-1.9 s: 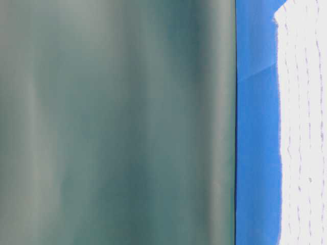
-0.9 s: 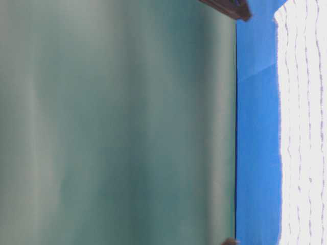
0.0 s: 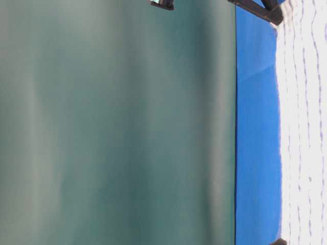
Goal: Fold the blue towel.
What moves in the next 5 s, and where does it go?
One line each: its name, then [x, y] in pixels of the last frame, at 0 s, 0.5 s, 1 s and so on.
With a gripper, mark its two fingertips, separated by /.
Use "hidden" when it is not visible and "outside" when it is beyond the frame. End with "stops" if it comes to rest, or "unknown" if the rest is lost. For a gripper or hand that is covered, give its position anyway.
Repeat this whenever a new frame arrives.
white towel with blue stripes: [305, 122] [301, 123] [290, 125] [297, 133] [305, 141] [314, 157] [324, 142] [325, 122] [325, 122] [325, 122] [319, 122]
left gripper: [285, 241]/[285, 243] [272, 241]/[272, 243] [236, 244]/[236, 244] outside outside outside outside outside outside outside outside
right gripper: [280, 22]/[277, 23] [270, 22]/[267, 24] [248, 22]/[245, 24] outside outside outside outside outside outside outside outside

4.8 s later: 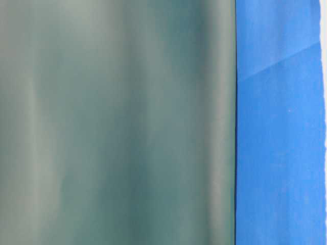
white towel with blue stripes: [325, 122] [310, 122] [295, 122] [279, 103] [263, 82] [254, 68] [275, 76] [285, 96] [289, 112] [293, 116] [296, 118]
left gripper: outside outside outside outside outside [191, 39]/[186, 38] [237, 45]/[233, 44] [286, 72]/[282, 71] [319, 115]/[316, 113] [294, 144]/[291, 142] [240, 162]/[236, 160]
right gripper: outside outside outside outside outside [165, 85]/[163, 87] [199, 90]/[197, 92] [221, 116]/[219, 118] [231, 137]/[229, 140] [223, 125]/[220, 127] [203, 98]/[200, 100]

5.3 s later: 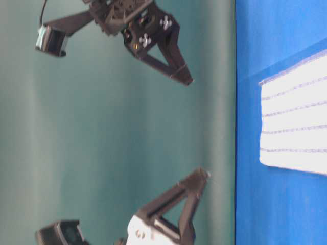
white towel with blue stripes: [297, 118] [297, 118] [297, 118] [297, 118] [296, 119] [293, 120] [282, 122] [280, 118] [289, 111] [299, 103] [315, 103]
left gripper: [207, 173]/[203, 170] [215, 151]/[211, 149] [241, 151]/[238, 149] [268, 148]/[265, 145] [267, 149]/[265, 146] [258, 150]/[255, 147] [231, 147]/[228, 144] [234, 141]/[231, 138] [262, 147]/[258, 143] [290, 152]/[285, 149] [320, 153]/[314, 149]
right gripper: [192, 81]/[189, 84] [204, 77]/[201, 80] [249, 87]/[246, 90] [272, 91]/[269, 95] [268, 92]/[265, 95] [259, 93]/[256, 97] [238, 93]/[235, 96] [234, 84]/[231, 87] [257, 65]/[254, 69] [281, 46]/[276, 51] [312, 35]/[307, 40]

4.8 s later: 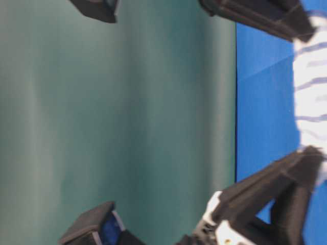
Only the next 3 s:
white towel with blue stripes: [313, 97] [317, 109] stops
left gripper: [320, 153]/[314, 149] outside outside outside [238, 221]/[234, 216] outside outside
right gripper: [312, 35]/[307, 40] outside outside outside [234, 25]/[228, 28] outside outside

